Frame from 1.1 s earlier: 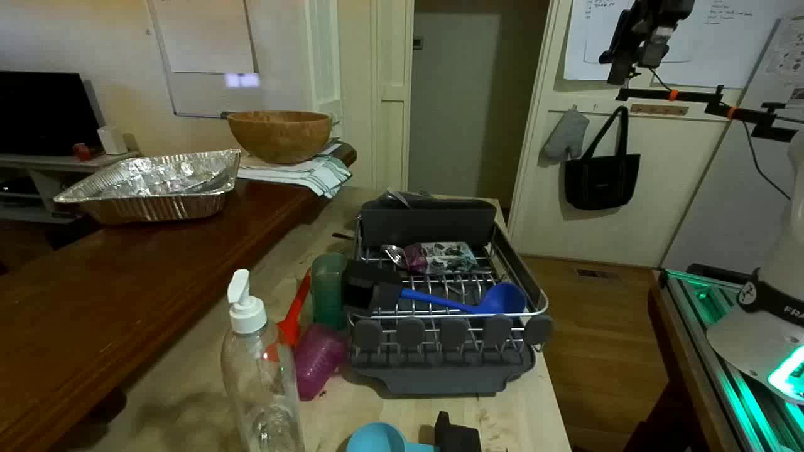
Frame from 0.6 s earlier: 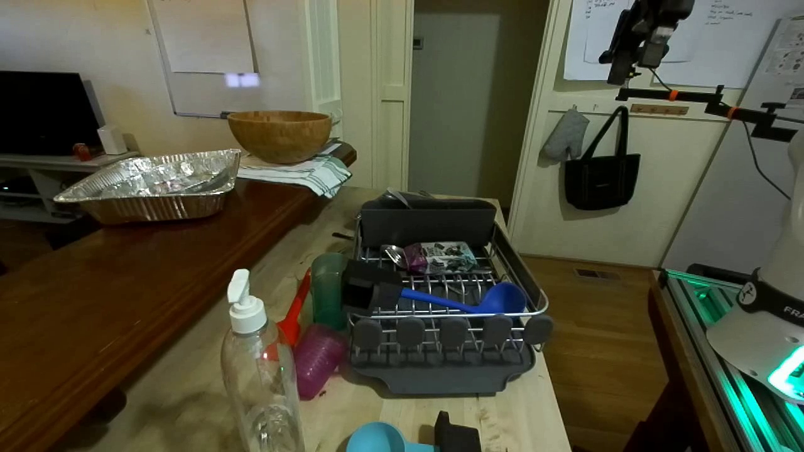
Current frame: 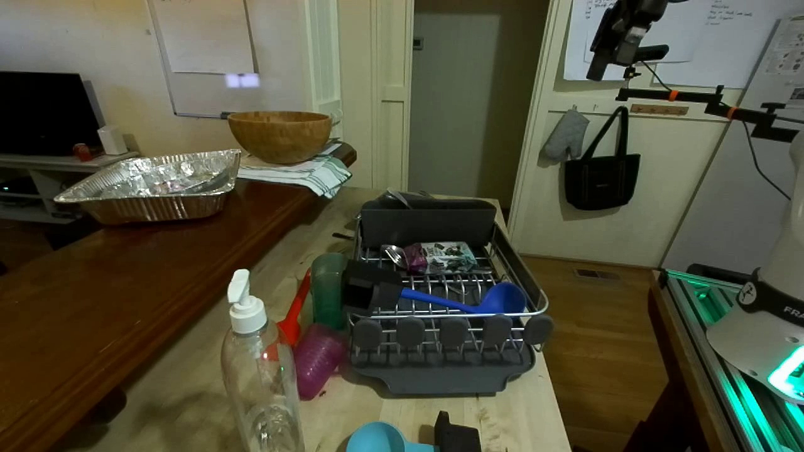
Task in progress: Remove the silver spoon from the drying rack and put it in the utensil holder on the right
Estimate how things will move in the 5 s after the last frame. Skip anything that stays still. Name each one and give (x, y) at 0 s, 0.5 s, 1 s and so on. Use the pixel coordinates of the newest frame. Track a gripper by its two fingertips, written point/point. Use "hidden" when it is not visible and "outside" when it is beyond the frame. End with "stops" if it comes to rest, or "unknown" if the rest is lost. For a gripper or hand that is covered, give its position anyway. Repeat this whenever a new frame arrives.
silver spoon: (416, 213) (416, 213) (416, 213) (416, 213) (416, 213) (416, 213) (416, 213) (417, 213) (419, 211) (420, 210) (419, 176)
gripper: (590, 81)/(615, 69) (522, 89)/(534, 88) (497, 103)/(502, 105) (476, 125)/(475, 132) (438, 158)/(429, 170) (432, 161)/(423, 173) (412, 180)/(402, 194) (401, 185)/(390, 198) (398, 192)/(392, 199) (394, 191)/(394, 192) (399, 149)/(399, 149)

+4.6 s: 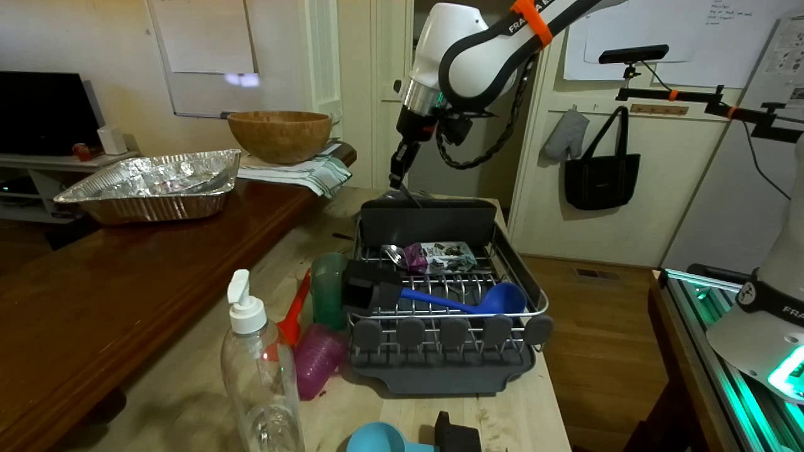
silver spoon: (421, 210) (419, 168) (419, 134) (428, 150) (425, 160) (431, 156) (430, 178) (435, 186) (441, 193) (443, 201) hidden
gripper: (395, 186)/(394, 187) (399, 138)/(399, 138) (404, 86)/(403, 86) (412, 120)/(411, 120) (410, 121)/(409, 121) (419, 122)/(418, 122) (416, 147)/(414, 147) (425, 157)/(423, 158) (424, 165)/(423, 166) (425, 174)/(424, 175) (432, 169)/(419, 177)

